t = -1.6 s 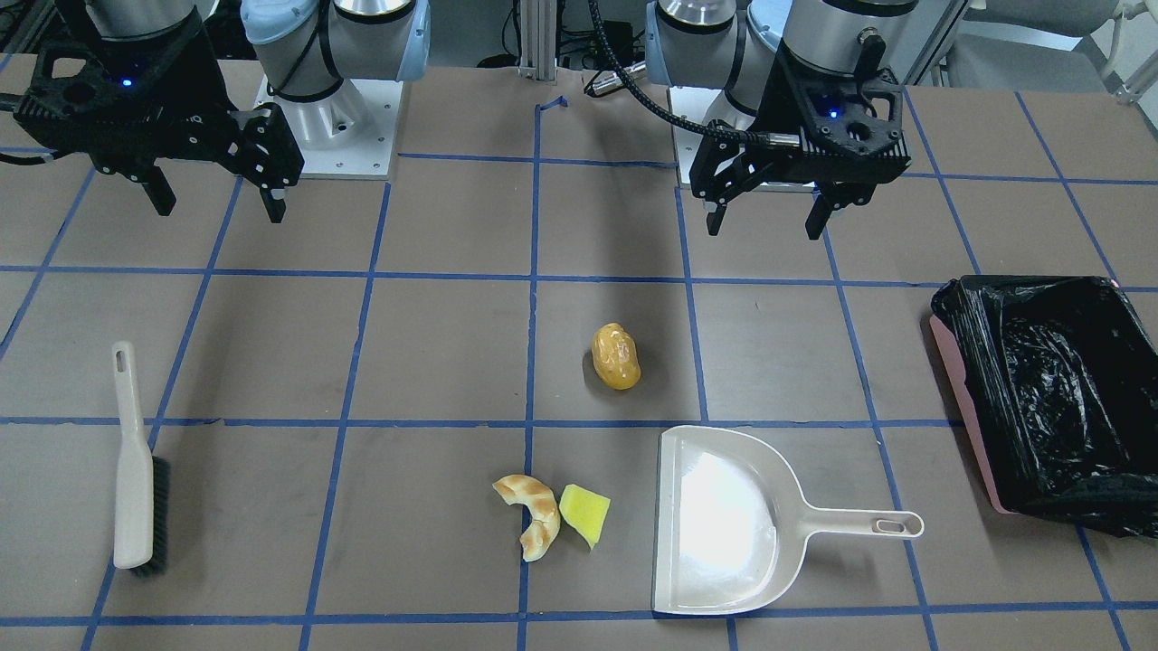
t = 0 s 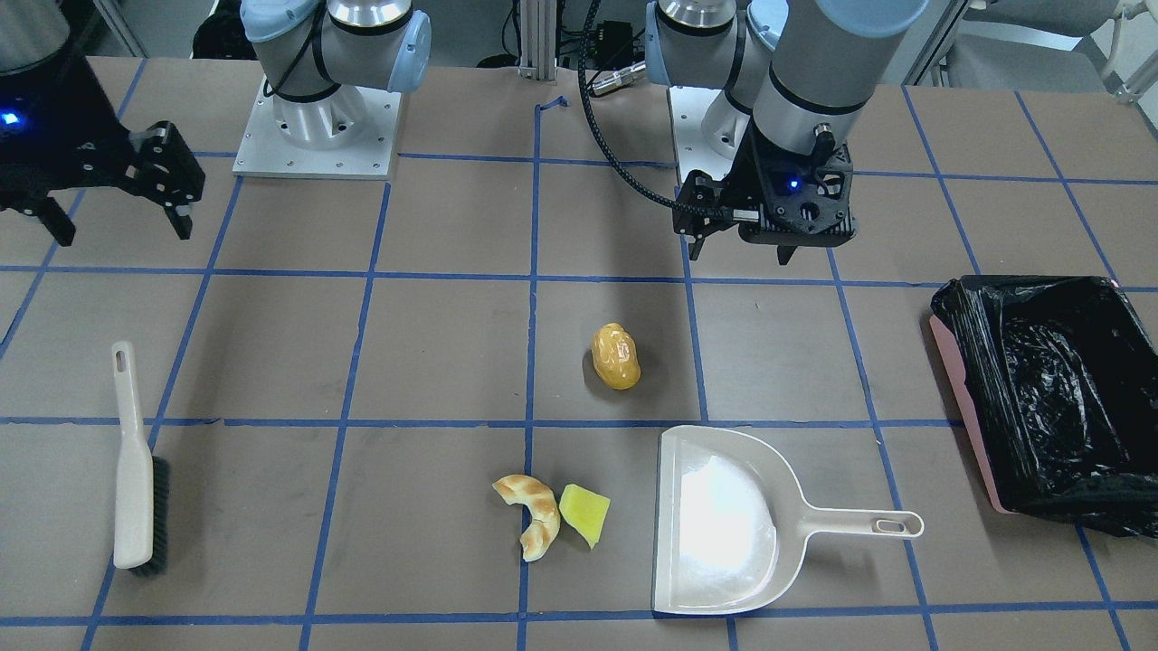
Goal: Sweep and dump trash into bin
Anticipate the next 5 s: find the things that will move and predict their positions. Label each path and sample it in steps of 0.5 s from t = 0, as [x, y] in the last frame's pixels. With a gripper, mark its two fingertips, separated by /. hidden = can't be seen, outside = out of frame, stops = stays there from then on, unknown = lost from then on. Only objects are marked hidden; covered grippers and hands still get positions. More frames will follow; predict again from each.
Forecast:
white hand brush with black bristles: [137, 477] [137, 477] [137, 477] [137, 477] [137, 477] [137, 477] [138, 477] [139, 477] [172, 479] [262, 485] [350, 482]
robot's left gripper: [777, 260]/[695, 256] [798, 320]/[719, 304] [861, 434]/[797, 383] [839, 513]/[807, 444] [855, 551]/[828, 480] [848, 553]/[829, 486] [844, 550]/[827, 491] [840, 540]/[833, 516] [843, 540]/[835, 515] [835, 532]/[829, 508] [828, 527]/[822, 502]
robot's right gripper: [188, 235]/[79, 240] [136, 263]/[29, 282] [128, 322]/[34, 351] [138, 368]/[55, 394] [149, 384]/[72, 405] [164, 383]/[96, 402] [161, 385]/[107, 400] [145, 392]/[124, 397] [149, 396]/[128, 400] [258, 407]/[238, 408] [381, 396]/[361, 396]

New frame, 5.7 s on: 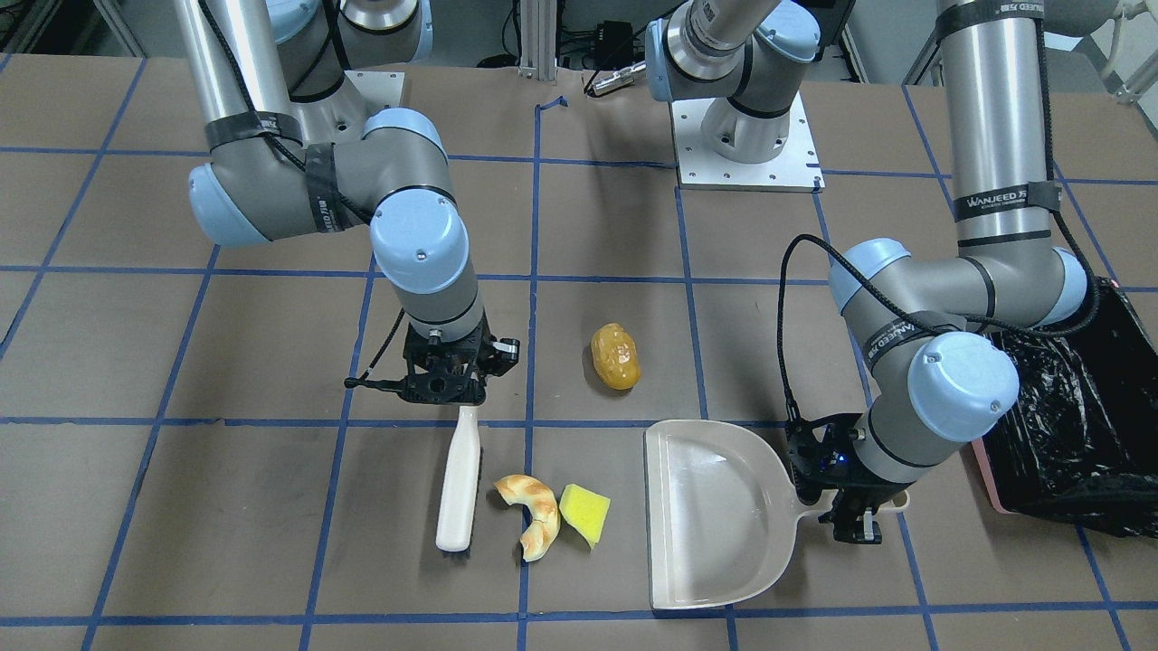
white hand brush with black bristles: [461, 463] [549, 474] [636, 485] [647, 486] [631, 482] [607, 469] [542, 415] [536, 381] [554, 360] [593, 356] [647, 362]
white dustpan: [733, 514] [733, 514] [733, 514] [734, 510] [735, 506] [739, 493] [752, 443] [730, 377] [723, 356] [722, 359] [713, 360]
golden-brown potato: [615, 356] [615, 356] [615, 356] hidden hidden hidden [615, 356] [615, 356] [615, 356] [639, 356] [685, 355]
curved croissant: [532, 514] [615, 538] [698, 562] [725, 563] [732, 555] [740, 540] [752, 490] [730, 419] [725, 394] [724, 397] [715, 398]
yellow sponge piece: [584, 514] [653, 502] [722, 490] [741, 487] [741, 488] [744, 479] [756, 430] [732, 367] [724, 347] stops
robot's left gripper: [824, 521]/[819, 496] [823, 521]/[818, 497] [823, 521]/[818, 497] [823, 521]/[818, 497] [825, 520]/[820, 496] [831, 517]/[827, 493] [850, 469]/[845, 445] [811, 382]/[808, 361] [806, 359]/[802, 340] [797, 362]/[793, 343] [790, 363]/[786, 344]
robot's right gripper: [481, 379]/[462, 378] [552, 392]/[533, 390] [651, 408]/[632, 407] [725, 397]/[706, 395] [695, 392]/[676, 390] [626, 373]/[606, 369] [557, 319]/[538, 317] [553, 297]/[534, 295] [575, 281]/[557, 279] [595, 281]/[578, 279] [668, 294]/[651, 292]

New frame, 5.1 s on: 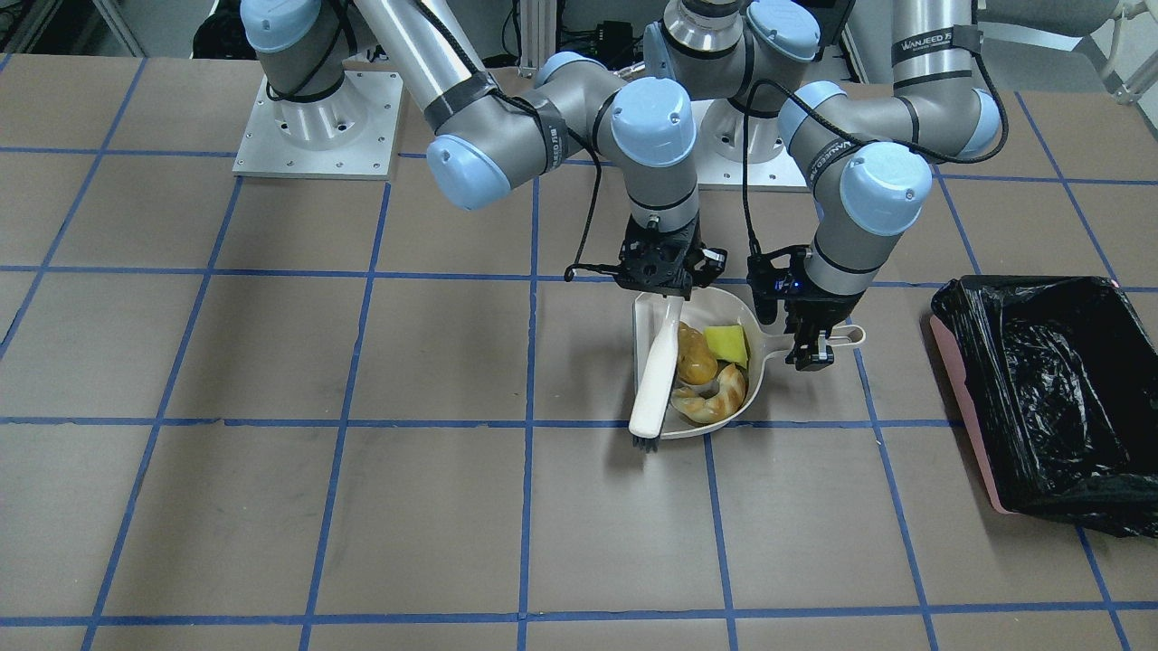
white hand brush with black bristles: [657, 363] [645, 370] [609, 380] [517, 401] [397, 435] [257, 478] [127, 519] [131, 518] [135, 516] stops
white dustpan: [711, 360] [714, 363] [714, 370] [707, 385] [720, 401] [746, 417] [775, 431] [850, 406] [924, 382] [991, 361] [1037, 349]
golden-brown potato: [693, 354] [693, 358] [690, 364] [679, 377] [688, 391] [710, 406] [735, 418] [806, 391] [877, 364] [944, 341] [996, 330]
curved croissant: [713, 398] [715, 401] [715, 407] [711, 420] [729, 434] [761, 450] [795, 463] [871, 439] [946, 415] [1015, 394] [1063, 383]
yellow sponge piece: [726, 344] [728, 347] [727, 353] [720, 364] [731, 377] [755, 391] [783, 402] [856, 377] [930, 352] [998, 331] [1051, 322]
robot's left gripper: [790, 363]/[786, 344] [792, 366]/[788, 347] [795, 369]/[791, 350] [786, 376]/[781, 357] [796, 390]/[787, 370] [813, 396]/[802, 376] [860, 404]/[845, 383] [937, 397]/[917, 376] [1027, 362]/[1006, 341] [1087, 328]/[1065, 308] [1138, 322]/[1117, 302]
robot's right gripper: [682, 295]/[664, 292] [693, 300]/[675, 297] [653, 301]/[636, 297] [570, 300]/[551, 296] [409, 343]/[387, 340] [215, 397]/[192, 394] [166, 422]/[144, 421] [171, 425]/[150, 424] stops

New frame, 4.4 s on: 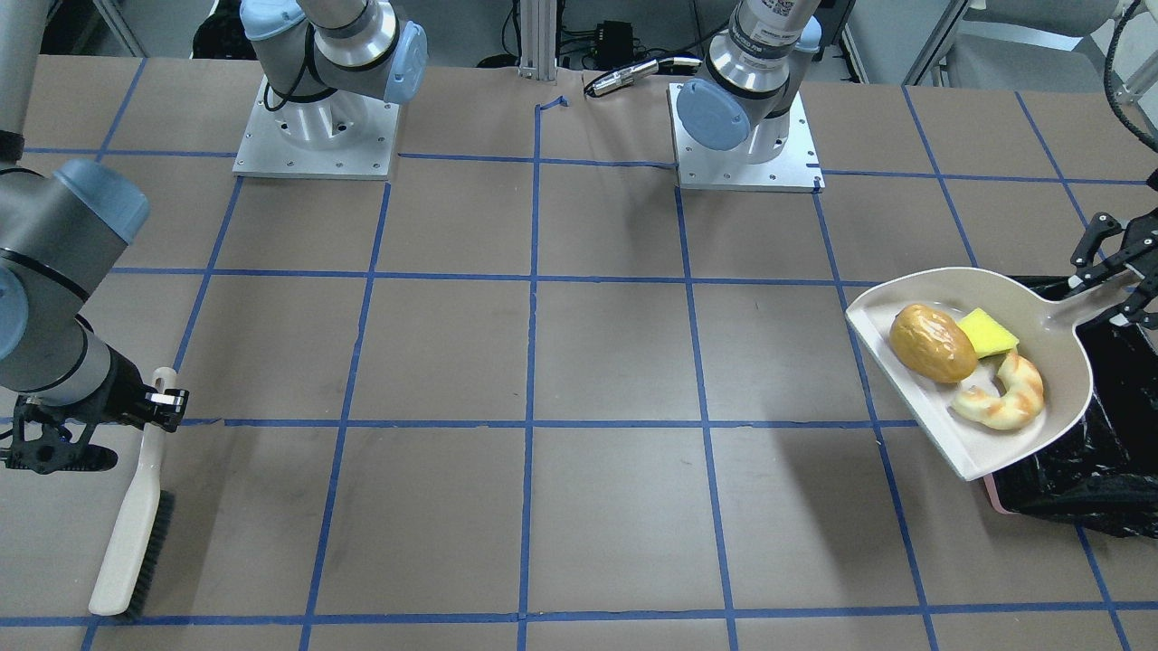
white dustpan: [981, 363] [1026, 352] [1072, 341] [1102, 329] [1113, 317] [1124, 305] [1111, 337] [1095, 373] [1070, 412] [944, 475] [829, 531]
golden-brown potato: [932, 344] [984, 332] [1036, 321] [1054, 321] [1031, 334] [1008, 348] hidden hidden hidden hidden [1017, 358]
curved croissant: [1004, 396] [1052, 385] [1100, 375] [1113, 374] [1087, 384] [1061, 395] hidden hidden hidden hidden hidden
yellow sponge piece: [986, 333] [1039, 324] [1091, 316] [1109, 316] [1084, 326] [1059, 335] hidden hidden hidden hidden [1035, 344]
robot's left gripper: [1075, 335]/[1053, 314] [1123, 323]/[1102, 303] outside outside outside outside outside outside outside [1040, 482]/[1027, 455] [928, 543]/[920, 516]
robot's right gripper: [173, 424]/[152, 424] [175, 423]/[155, 422] [185, 421]/[138, 419] [180, 415]/[101, 411] [165, 408]/[81, 405] [161, 414]/[76, 412] [156, 416]/[72, 409] [149, 416]/[64, 407] [145, 417]/[61, 407] [136, 386]/[51, 371] [186, 298]/[101, 272]

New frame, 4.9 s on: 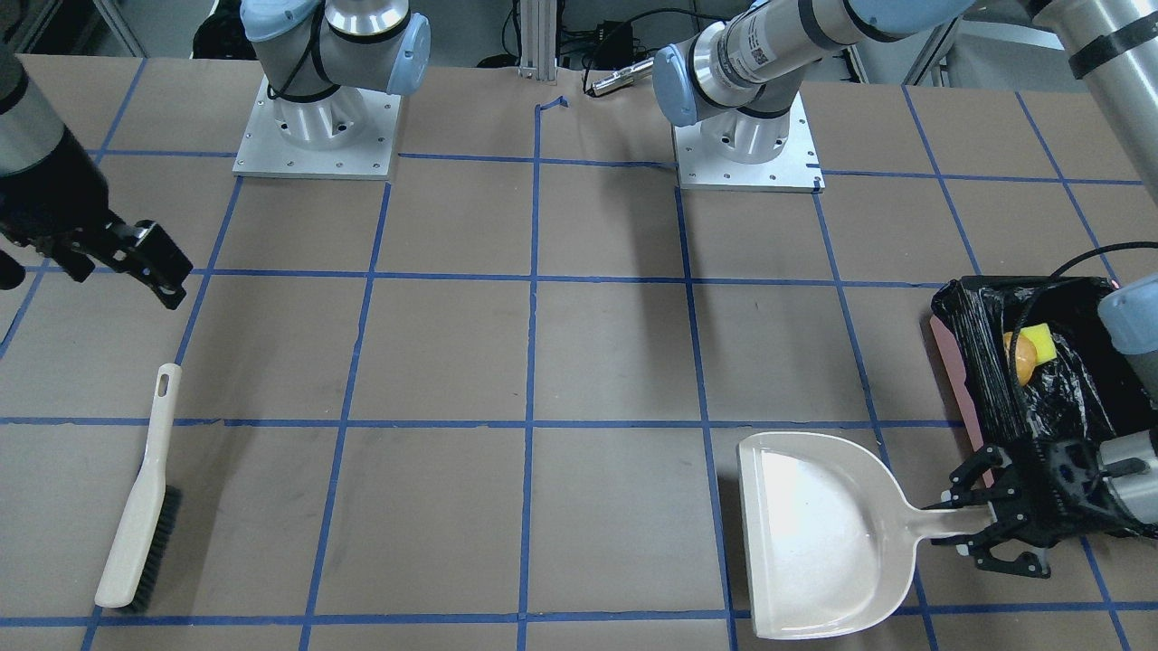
white dustpan: [832, 532] [800, 527] [768, 522] [736, 518] stops
robot's left gripper: [939, 539]/[930, 511] [855, 550]/[849, 524] [817, 538]/[813, 512] [816, 536]/[812, 508] [841, 554]/[823, 481] [854, 477]/[813, 405] [851, 393]/[784, 343] [853, 369]/[769, 345] [766, 320]/[678, 309] [758, 268]/[667, 259] [793, 235]/[705, 230]
robot's right gripper: [174, 305]/[90, 279] [273, 271]/[183, 245] [322, 257]/[235, 236] [332, 244]/[246, 226] [335, 240]/[249, 221] [334, 235]/[246, 221] stops

